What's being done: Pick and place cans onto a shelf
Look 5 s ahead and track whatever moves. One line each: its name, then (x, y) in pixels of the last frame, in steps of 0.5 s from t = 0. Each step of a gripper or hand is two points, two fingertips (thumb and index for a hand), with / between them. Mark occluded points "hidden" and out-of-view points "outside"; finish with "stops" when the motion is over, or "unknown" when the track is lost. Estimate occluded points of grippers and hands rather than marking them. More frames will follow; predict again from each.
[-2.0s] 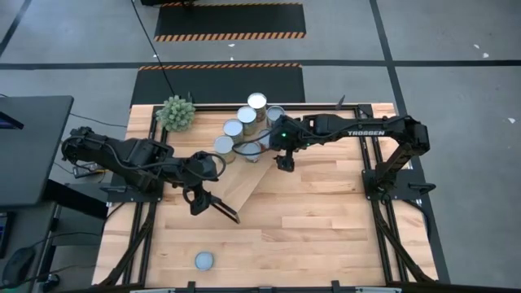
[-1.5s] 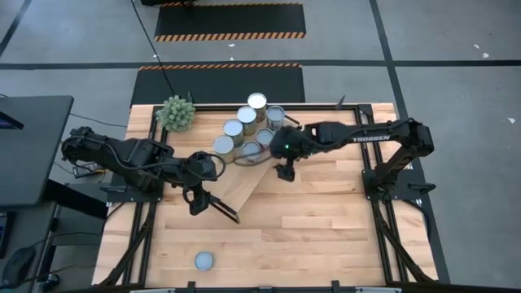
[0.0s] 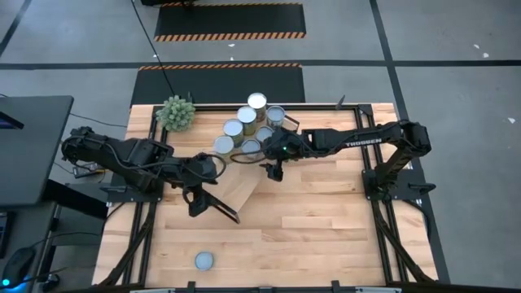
short silver can: (204, 261) (204, 261) (204, 261) (204, 261) (205, 261) (206, 260) (208, 258) (212, 253) (224, 250) (240, 247) (263, 216)
robot's left gripper: (218, 184)/(220, 204) (198, 230)/(197, 252) (199, 248)/(201, 271) (194, 255)/(199, 276) (189, 257)/(196, 276) (198, 253)/(205, 271) (207, 249)/(215, 267) (213, 246)/(220, 260) (216, 244)/(221, 259) (241, 243)/(244, 260) (261, 208)/(265, 225)
robot's right gripper: (259, 165)/(263, 147) (269, 174)/(273, 155) (272, 177)/(276, 157) (273, 180)/(276, 160) (274, 185)/(275, 164) (274, 186)/(276, 166) (274, 183)/(275, 163) (275, 188)/(274, 167) (273, 183)/(275, 163) (283, 180)/(286, 159) (298, 157)/(303, 137)

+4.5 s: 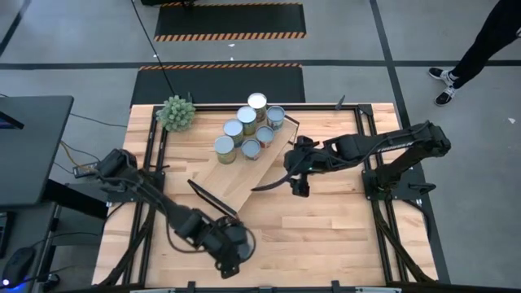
short silver can: (240, 247) (263, 216) (254, 175) (250, 167) hidden hidden hidden hidden hidden hidden hidden
robot's left gripper: (241, 243)/(244, 260) (261, 208)/(265, 225) (252, 169)/(253, 186) (251, 163)/(244, 179) (252, 171)/(241, 183) (251, 170)/(240, 184) (254, 165)/(241, 184) (257, 166)/(244, 186) (268, 165)/(257, 186) (258, 160)/(247, 179) (257, 156)/(247, 176)
robot's right gripper: (283, 180)/(286, 159) (298, 157)/(303, 137) (300, 151)/(305, 131) (296, 153)/(300, 132) (293, 151)/(297, 130) (290, 155)/(292, 134) stops

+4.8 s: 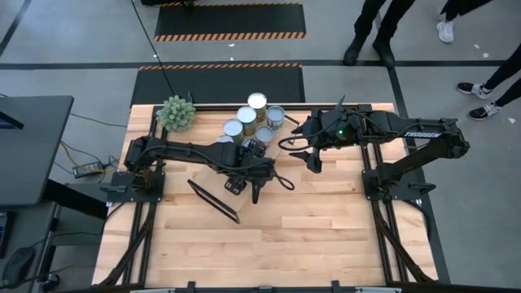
robot's left gripper: (258, 157)/(246, 176) (256, 160)/(249, 182) (236, 166)/(235, 182) (215, 155)/(216, 157) (201, 144)/(201, 144) (206, 153)/(206, 153) (206, 156)/(206, 156) (200, 157)/(200, 157) (200, 164)/(200, 164) stops
robot's right gripper: (289, 154)/(292, 133) (294, 156)/(296, 135) (310, 157)/(311, 136) (322, 158)/(324, 142) (326, 159)/(325, 155) (322, 166)/(321, 166) (321, 176)/(321, 176) (324, 157)/(324, 157) (331, 140)/(331, 140) (334, 136)/(335, 136) (334, 137)/(334, 137)

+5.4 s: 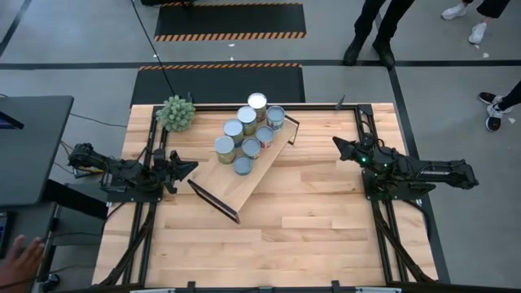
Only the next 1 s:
human hand: (2, 262)/(21, 236) (1, 264)/(13, 241) (1, 265)/(6, 247)

